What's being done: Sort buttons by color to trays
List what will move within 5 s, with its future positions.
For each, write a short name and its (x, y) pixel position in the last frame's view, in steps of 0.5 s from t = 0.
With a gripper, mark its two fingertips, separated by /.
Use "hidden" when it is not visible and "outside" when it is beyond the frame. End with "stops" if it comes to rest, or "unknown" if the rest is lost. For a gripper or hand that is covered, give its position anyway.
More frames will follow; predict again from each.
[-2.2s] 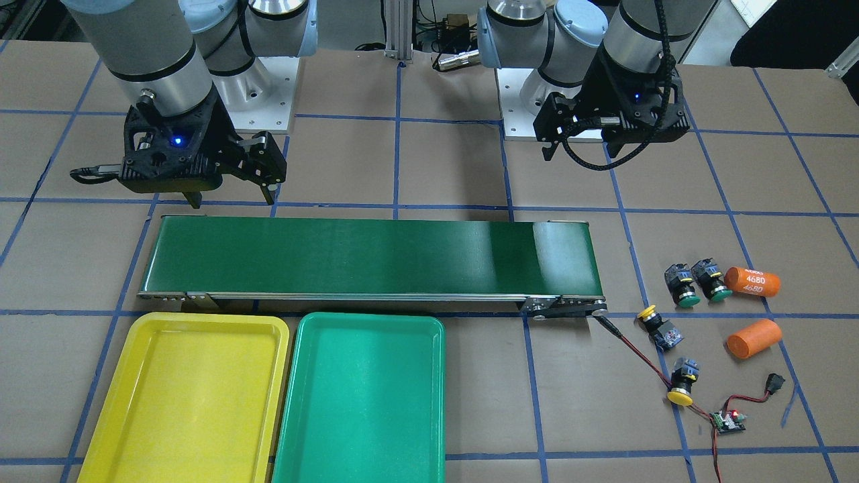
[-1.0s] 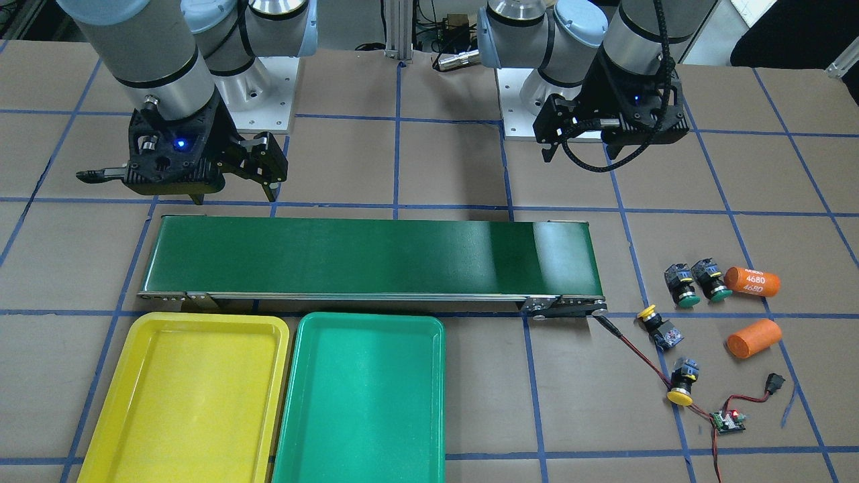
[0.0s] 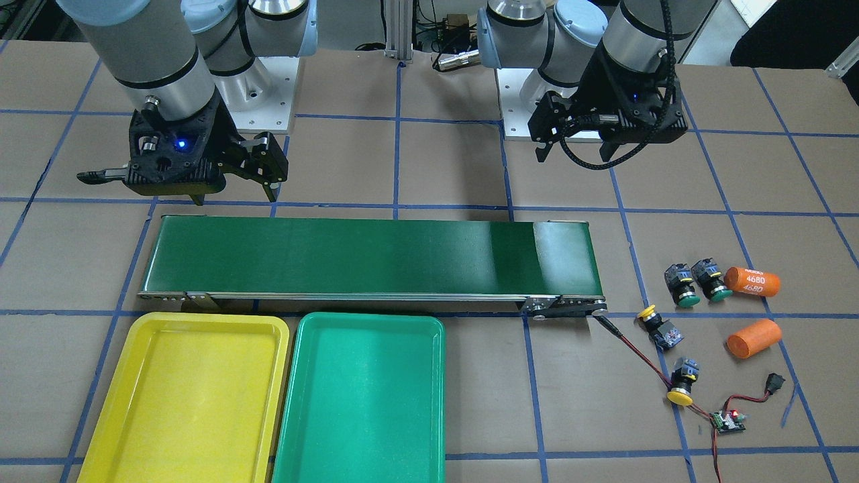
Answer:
robot's left gripper: (598, 159)/(540, 160) (616, 163)/(560, 166) (659, 180)/(607, 190) (745, 241)/(697, 254) (788, 289)/(748, 305) (788, 324)/(748, 337) (787, 330)/(747, 343) (792, 327)/(752, 340) (787, 332)/(748, 344) (784, 332)/(745, 344) (779, 333)/(740, 345)

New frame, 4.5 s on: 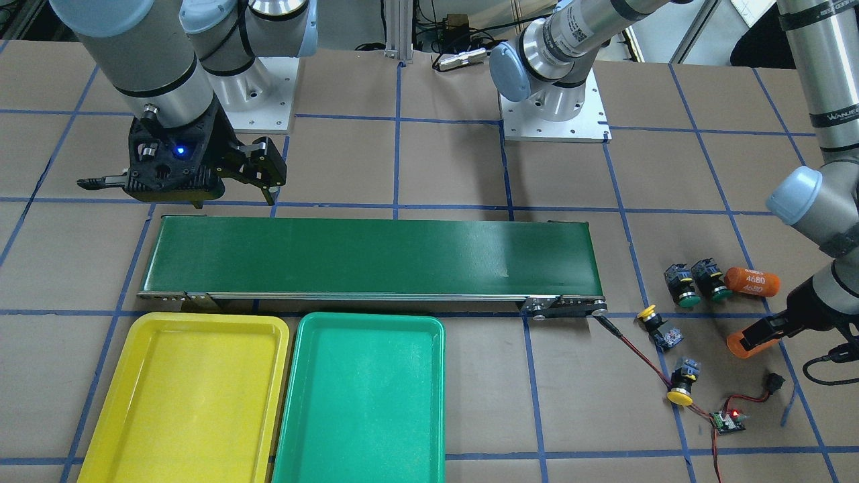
plain orange cylinder: (754, 338) (757, 337) (760, 335) (762, 334) (704, 312) (653, 292) (608, 273) (578, 260) (570, 256) (561, 254) (553, 255)
robot's left gripper: (784, 332)/(745, 344) (778, 333)/(740, 345) (774, 333)/(737, 345) (782, 331)/(744, 340) (745, 314)/(699, 317) (650, 279)/(603, 278) (611, 267)/(567, 264) (596, 260)/(553, 257) (593, 253)/(548, 249) (601, 238)/(553, 233) (698, 236)/(647, 239)
robot's right gripper: (270, 201)/(205, 204) (270, 201)/(204, 205) (270, 201)/(204, 205) (270, 201)/(205, 205) (271, 202)/(206, 205) (267, 212)/(199, 216) (256, 218)/(186, 219) (249, 218)/(179, 218) (225, 229)/(151, 225) (219, 232)/(143, 227) (229, 229)/(153, 226)

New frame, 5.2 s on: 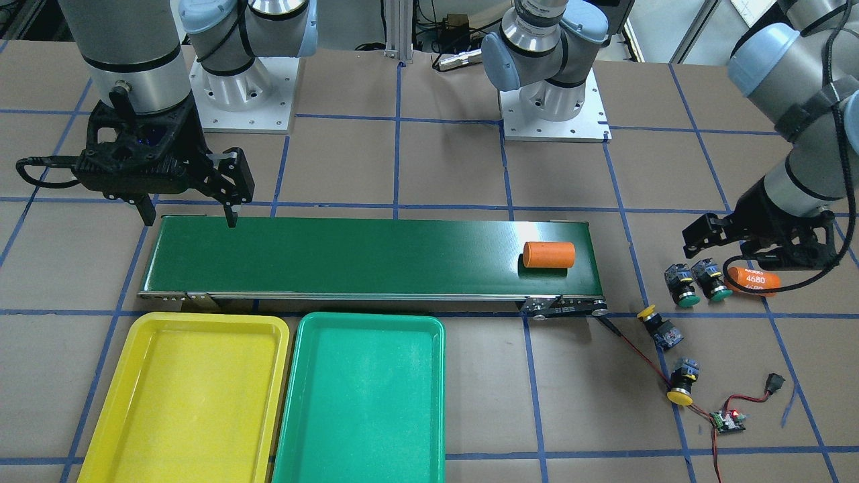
plain orange cylinder: (549, 255) (541, 255) (534, 255) (524, 255) (515, 255) (507, 255) (499, 255) (490, 255) (480, 255) (469, 255) (459, 255)
robot's left gripper: (736, 250)/(684, 252) (784, 272)/(733, 266) (791, 282)/(743, 272) (786, 285)/(741, 276) (782, 286)/(737, 277) (781, 286)/(737, 277) (780, 285)/(736, 276) (777, 285)/(734, 277) (772, 285)/(730, 277) (771, 283)/(732, 276) (783, 276)/(741, 270)

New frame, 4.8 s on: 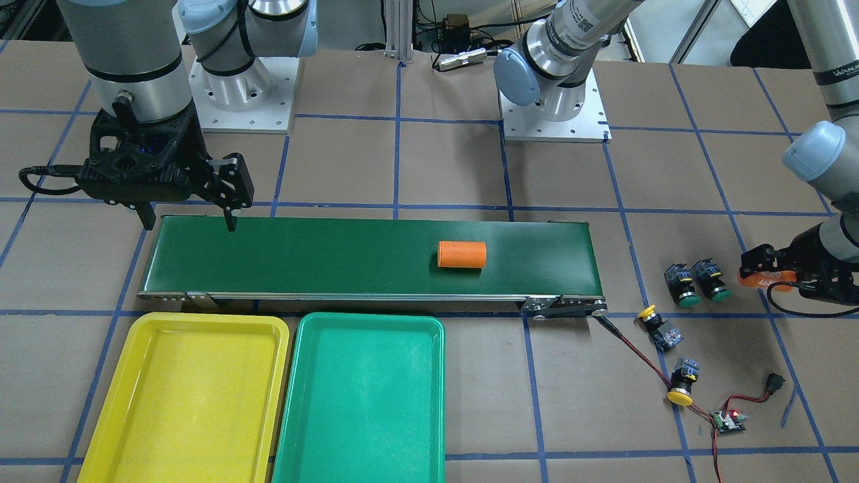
plain orange cylinder: (462, 255) (453, 254) (445, 254) (436, 254) (426, 254) (416, 253) (406, 253) (396, 253) (387, 252) (379, 252) (370, 252)
orange cylinder marked 4680: (768, 276) (720, 265) (671, 254) (628, 247) (598, 251) (575, 253) (568, 253) (562, 253) (555, 252) (547, 252) (538, 252)
robot's left gripper: (782, 280)/(740, 273) (767, 265)/(722, 261) (684, 249)/(639, 250) (617, 238)/(574, 241) (595, 247)/(555, 248) (593, 252)/(552, 249) (594, 248)/(550, 245) (623, 238)/(575, 236) (724, 244)/(675, 245) (779, 269)/(733, 267) (761, 275)/(726, 275)

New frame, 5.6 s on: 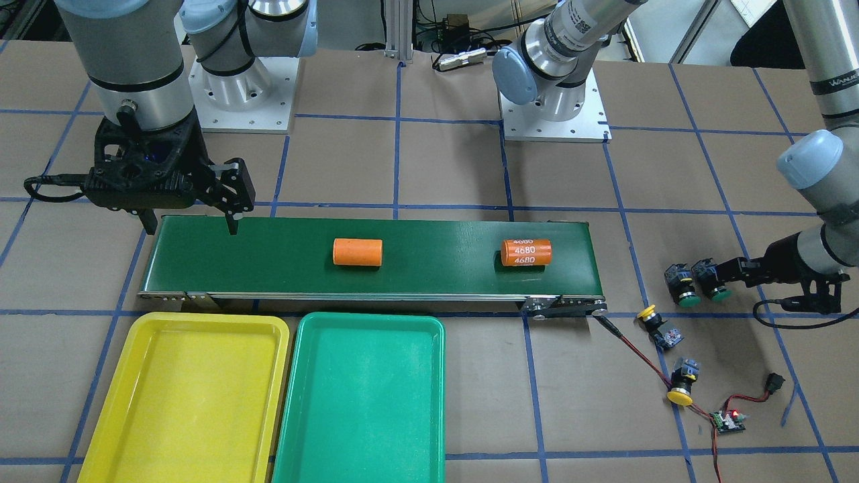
plain orange cylinder: (357, 252) (350, 252) (344, 252) (334, 252) (325, 252) (315, 252) (305, 252) (296, 251) (286, 251) (276, 251) (267, 251)
orange cylinder marked 4680: (526, 252) (519, 252) (513, 252) (504, 252) (496, 252) (487, 252) (477, 252) (467, 252) (458, 252) (448, 252) (439, 252)
green push button: (710, 279) (713, 280) (716, 280) (690, 270) (657, 258) (627, 250) (603, 253) (579, 256) (562, 258) (552, 259) (544, 259)
robot's left gripper: (744, 281)/(711, 280) (725, 282)/(698, 281) (725, 285)/(712, 284) (737, 280)/(723, 279) (664, 257)/(649, 258) (590, 255)/(575, 255) (591, 257)/(575, 257) (584, 257)/(563, 256) (613, 246)/(565, 246) (707, 244)/(660, 248) (724, 265)/(681, 268)

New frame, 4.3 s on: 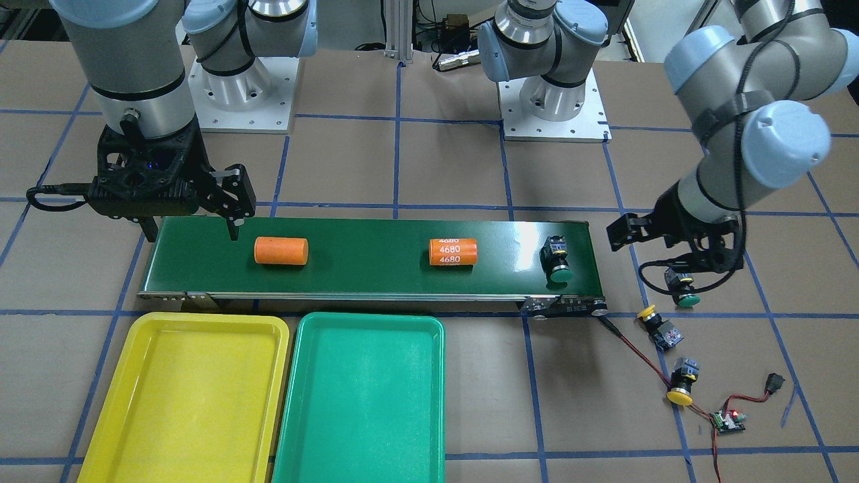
plain orange cylinder: (281, 251) (271, 251) (262, 251) (253, 251) (244, 250) (234, 250) (225, 250) (216, 250) (207, 250) (197, 250) (188, 250)
orange cylinder marked 4680: (452, 252) (444, 252) (435, 251) (426, 251) (417, 251) (409, 251) (400, 251) (390, 251) (381, 251) (372, 251) (364, 251)
green push button: (556, 259) (547, 259) (539, 259) (531, 259) (523, 259) (515, 259) (506, 259) (497, 258) (489, 258) (479, 258) (471, 258)
green push button: (682, 284) (682, 284) (682, 284) (681, 283) (676, 276) (671, 270) (646, 266) (616, 264) (591, 261) (580, 260) (569, 259)
robot's left gripper: (663, 242)/(614, 245) (725, 257)/(679, 261) (718, 270)/(677, 273) (704, 276)/(666, 279) (688, 281)/(674, 282) (681, 271)/(666, 271) (626, 249)/(610, 247) (607, 252)/(591, 249) (595, 258)/(580, 255) (587, 252)/(570, 250) (613, 244)/(569, 238)

